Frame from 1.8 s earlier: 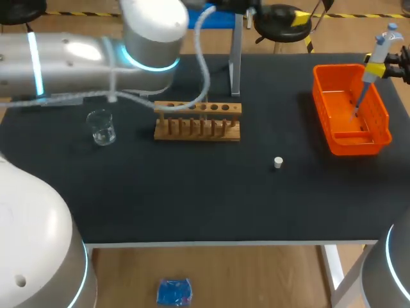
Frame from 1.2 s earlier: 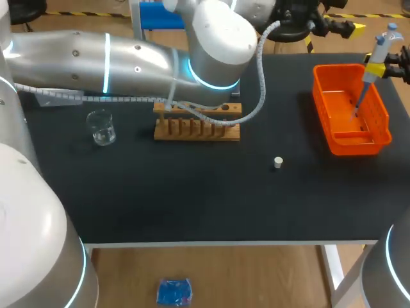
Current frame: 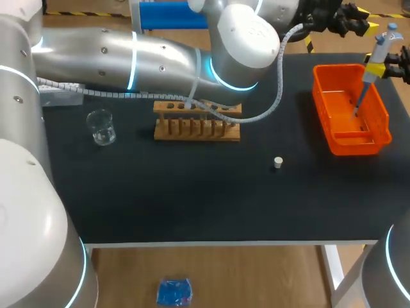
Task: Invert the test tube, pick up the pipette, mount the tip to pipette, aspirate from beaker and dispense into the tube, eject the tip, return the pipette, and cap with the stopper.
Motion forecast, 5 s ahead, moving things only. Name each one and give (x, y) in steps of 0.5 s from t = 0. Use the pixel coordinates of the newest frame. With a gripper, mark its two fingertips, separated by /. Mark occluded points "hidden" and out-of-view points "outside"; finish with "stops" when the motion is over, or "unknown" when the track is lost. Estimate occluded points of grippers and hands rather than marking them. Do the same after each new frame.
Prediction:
clear pipette tip: (354, 114) (354, 114) (354, 114) (354, 114) (354, 114) (354, 114) (354, 114) (354, 115) (355, 116) (356, 117) (359, 125)
robot's left gripper: (371, 16)/(378, 25) (382, 18)/(382, 18) (384, 20)/(384, 20) (379, 21)/(379, 21) (382, 23)/(382, 23) (383, 26)/(383, 26) (385, 29)/(385, 29) (385, 31)/(385, 31) (384, 35)/(384, 35) (384, 36)/(384, 36) (384, 40)/(384, 40)

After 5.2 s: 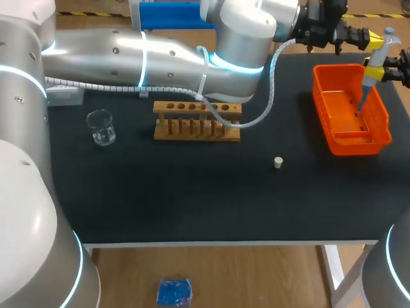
clear pipette tip: (362, 130) (364, 141) stops
robot's left gripper: (384, 43)/(384, 43) (382, 36)/(382, 36) (383, 22)/(386, 30) (346, 24)/(359, 47) (331, 28)/(344, 52) (328, 32)/(335, 60) (294, 47)/(294, 76) (264, 84)/(271, 114) (241, 93)/(255, 123) (232, 84)/(244, 114) (225, 84)/(237, 111)

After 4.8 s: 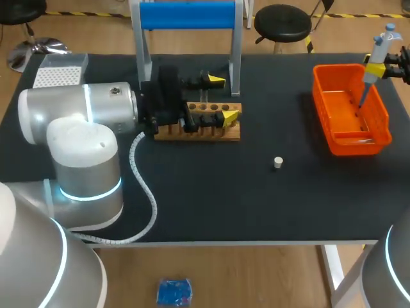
white and blue pipette: (377, 63) (377, 63) (379, 67) (334, 83) (283, 101) (258, 106) (241, 108) (229, 109) stops
robot's left gripper: (226, 84)/(238, 111) (226, 86)/(238, 113) (226, 86)/(239, 113) (226, 86)/(239, 113) (226, 86)/(238, 112) (226, 86)/(238, 112) (226, 86)/(238, 112) (226, 86)/(238, 112) (226, 86)/(238, 112) (227, 88)/(237, 110) (230, 95)/(233, 102)
robot's right gripper: (364, 65)/(362, 59) (364, 65)/(362, 59) (367, 69)/(365, 62) (326, 103)/(323, 96) (269, 111)/(265, 103) (239, 112)/(236, 105) (223, 115)/(221, 108) (216, 114)/(215, 107) stops

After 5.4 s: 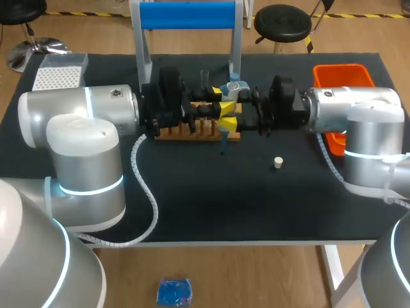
white and blue pipette: (229, 110) (229, 110) (229, 109) (229, 109) (229, 109) (229, 109) (229, 109) (217, 97) (177, 65) (137, 37) (146, 30)
robot's left gripper: (231, 95)/(234, 102) (231, 95)/(234, 102) (231, 95)/(234, 102) (231, 95)/(234, 102) (231, 95)/(234, 102) (231, 95)/(234, 102) (231, 95)/(234, 102) (224, 88)/(228, 95) (179, 45)/(183, 51) (130, 19)/(134, 23) (147, 11)/(152, 13)
robot's right gripper: (216, 119)/(213, 102) (247, 113)/(244, 86) (282, 87)/(286, 60) (247, 40)/(256, 16) (216, 28)/(227, 6) (208, 28)/(220, 7) stops

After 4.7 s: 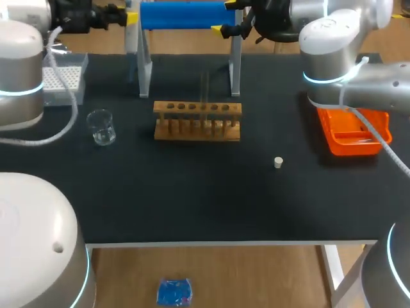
white and blue pipette: (132, 31) (155, 30) (157, 31) (156, 22) (156, 22) (157, 23) (157, 24) stops
robot's left gripper: (132, 12)/(137, 15) (153, 11)/(159, 13) (154, 14)/(161, 16) (154, 6)/(161, 7) (153, 6)/(160, 7) (153, 8)/(160, 9) (152, 10)/(160, 11) (151, 10)/(159, 10) (153, 12)/(160, 13) stops

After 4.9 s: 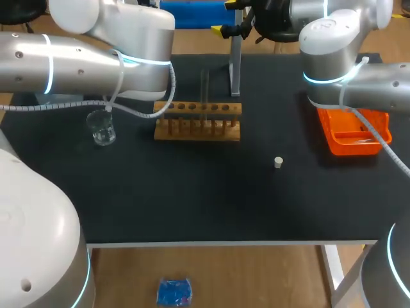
robot's left gripper: (151, 14)/(159, 14) (149, 16)/(163, 16) (147, 10)/(174, 12) (158, 0)/(184, 10) (172, 15)/(189, 37) (156, 66)/(169, 90) (149, 77)/(169, 98) (162, 72)/(184, 91) (175, 65)/(196, 84) stops

